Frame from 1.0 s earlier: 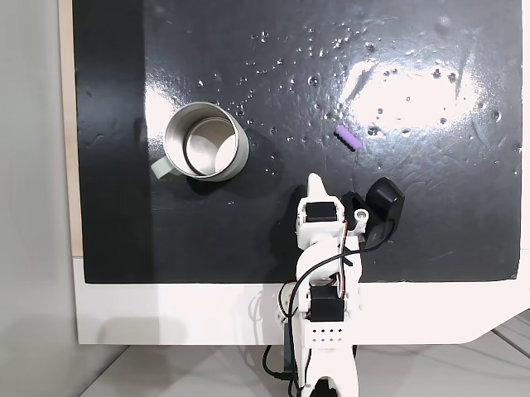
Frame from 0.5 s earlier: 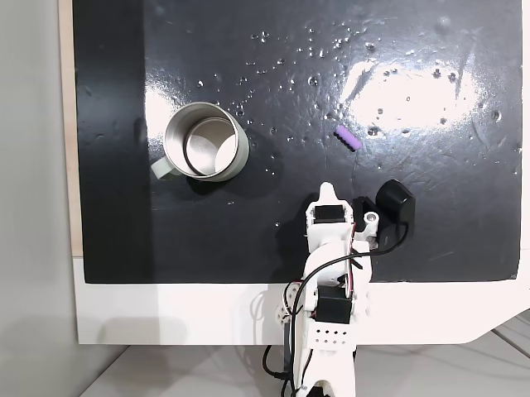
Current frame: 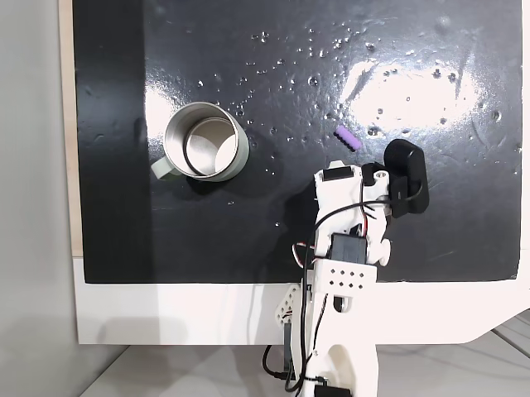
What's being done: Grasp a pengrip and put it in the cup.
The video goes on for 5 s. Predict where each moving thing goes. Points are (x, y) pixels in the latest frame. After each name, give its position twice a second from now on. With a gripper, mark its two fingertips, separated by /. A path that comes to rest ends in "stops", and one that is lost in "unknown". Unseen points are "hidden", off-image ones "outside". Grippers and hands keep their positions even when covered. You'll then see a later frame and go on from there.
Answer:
white robot gripper: (336, 161)/(336, 167) (333, 152)/(335, 158) (336, 157)/(336, 164) (340, 146)/(336, 162) (349, 132)/(340, 157) (352, 128)/(342, 152) (351, 131)/(344, 147) (335, 131)/(331, 142) (297, 127)/(295, 138) (259, 123)/(260, 133) (226, 107)/(235, 133)

